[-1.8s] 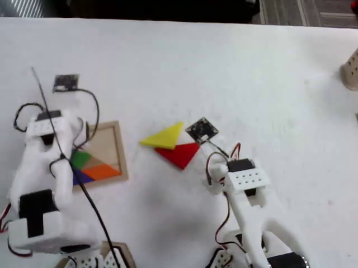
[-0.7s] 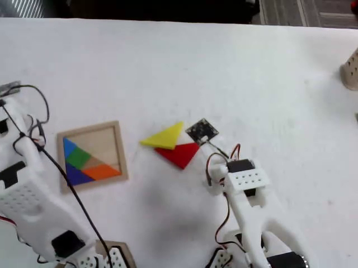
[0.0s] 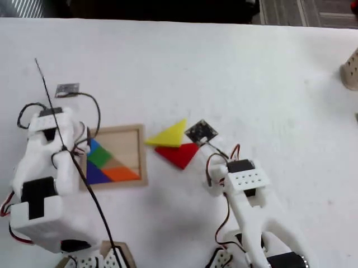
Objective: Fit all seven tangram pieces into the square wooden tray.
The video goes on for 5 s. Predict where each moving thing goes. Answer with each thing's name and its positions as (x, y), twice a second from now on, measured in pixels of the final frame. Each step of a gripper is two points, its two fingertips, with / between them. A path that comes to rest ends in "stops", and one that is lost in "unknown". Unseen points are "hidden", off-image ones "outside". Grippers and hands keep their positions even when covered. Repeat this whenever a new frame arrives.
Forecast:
square wooden tray: (114, 157) (124, 159) stops
large red triangle: (179, 154) (185, 155) (186, 155) (186, 155) (186, 155) (186, 155) (180, 157) (172, 156) (173, 147) (175, 143) (175, 143)
large yellow triangle: (170, 136) (179, 135) (181, 135) (181, 135) (181, 135) (181, 135) (182, 133) (186, 129) (187, 126) stops
left gripper: (77, 154)/(83, 152) (89, 151)/(95, 151) (83, 149)/(90, 148) (81, 149)/(88, 147) (81, 149)/(88, 147) (80, 149)/(87, 147) (79, 149)/(86, 147) (79, 149)/(86, 147) (79, 149)/(86, 147) (78, 148)/(85, 147) (74, 148)/(81, 146)
right gripper: (213, 190)/(219, 187) (214, 191)/(220, 188) (215, 174)/(222, 172) (198, 154)/(206, 152) (185, 160)/(193, 161) (182, 170)/(190, 170) (185, 174)/(193, 170) (186, 167)/(195, 164) (200, 155)/(208, 152) (212, 147)/(219, 144) (174, 149)/(181, 145)

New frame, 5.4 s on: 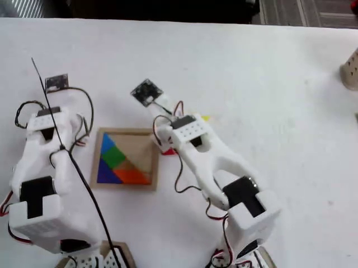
large red triangle: (175, 143) (177, 143) (191, 149) (206, 159) (214, 167) (214, 167) (214, 167) (214, 167) (214, 167) (215, 167) (218, 165)
right gripper: (164, 148)/(170, 143) (167, 148)/(173, 143) (182, 150)/(188, 145) (196, 160)/(202, 156) (206, 170)/(212, 165) (207, 179)/(215, 173) (208, 189)/(218, 180) (203, 201)/(220, 183) (206, 196)/(224, 173) (203, 186)/(222, 162) (211, 180)/(224, 164)

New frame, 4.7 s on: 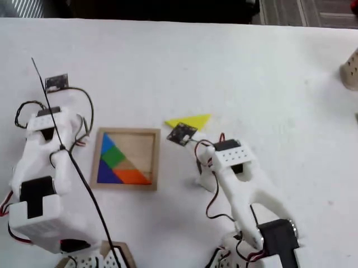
large red triangle: (215, 166) (219, 164) (223, 155) (195, 149) (168, 143) (138, 138) (135, 138) stops
left gripper: (74, 147)/(81, 146) (74, 147)/(81, 146) (71, 148)/(78, 146) (67, 146)/(73, 145) (62, 145)/(69, 143) (60, 144)/(67, 142) (60, 144)/(67, 142) (61, 144)/(67, 142) (61, 144)/(68, 142) (77, 136)/(84, 136) (100, 131)/(107, 131)
right gripper: (203, 185)/(223, 162) (216, 176)/(225, 166) (219, 169)/(228, 158) (191, 163)/(198, 151) (163, 157)/(168, 144) (140, 153)/(142, 138) (143, 155)/(147, 136) (164, 153)/(173, 133) (185, 151)/(198, 130) (203, 175)/(219, 157) (210, 187)/(226, 170)

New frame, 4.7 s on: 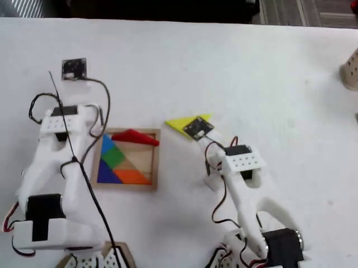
large red triangle: (134, 137) (134, 137) (136, 143) (138, 151) (138, 151) (138, 151) (137, 149) (135, 147) (133, 144) (131, 142) (130, 141)
left gripper: (84, 132)/(91, 132) (111, 130)/(117, 131) (127, 133)/(134, 134) (135, 147)/(142, 149) (142, 156)/(148, 159) (139, 154)/(146, 157) (143, 154)/(149, 157) (142, 152)/(148, 155) (137, 148)/(143, 151) (132, 144)/(138, 147) (101, 135)/(108, 136)

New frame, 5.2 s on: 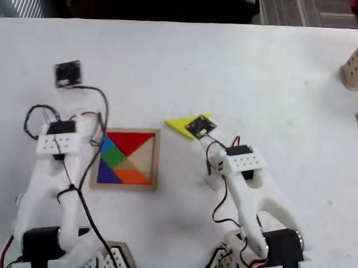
large yellow triangle: (189, 125) (189, 125) (192, 128) (195, 131) (198, 136) (200, 147) (200, 153) (200, 153) (200, 153) hidden (208, 151)
left gripper: (82, 130)/(88, 130) (69, 132)/(76, 130) (69, 132)/(76, 130) (69, 132)/(76, 130) (70, 132)/(76, 129) (70, 131)/(77, 129) (71, 131)/(78, 129) (74, 130)/(81, 129) (77, 130)/(84, 129) stops
right gripper: (210, 186)/(226, 170) (211, 163)/(226, 149) (207, 150)/(221, 138) (203, 137)/(215, 127) (201, 131)/(213, 122) (213, 154)/(222, 145) (213, 169)/(221, 161) (204, 169)/(211, 162) (194, 175)/(208, 163) (186, 172)/(208, 154) (199, 163)/(211, 153)

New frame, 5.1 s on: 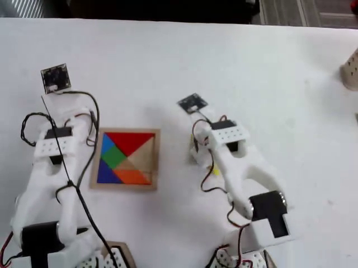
large yellow triangle: (208, 151) (209, 147) (192, 146) (157, 150) (156, 150) (156, 151) (156, 151) (156, 151) (153, 153) (145, 156) (147, 155)
left gripper: (77, 130)/(84, 129) (77, 130)/(84, 129) (77, 130)/(83, 129) (76, 130)/(82, 129) (76, 130)/(82, 129) (76, 130)/(82, 129) (81, 134)/(87, 133) (96, 145)/(103, 145) (94, 144)/(101, 144) (94, 145)/(101, 145) (113, 156)/(120, 158)
right gripper: (202, 162)/(212, 154) (202, 158)/(212, 151) (183, 157)/(194, 151) (144, 158)/(157, 152) (140, 158)/(158, 151) (140, 156)/(162, 148) (173, 140)/(190, 136) (176, 144)/(187, 141) (166, 152)/(176, 150) (160, 163)/(169, 161) (170, 151)/(179, 148)

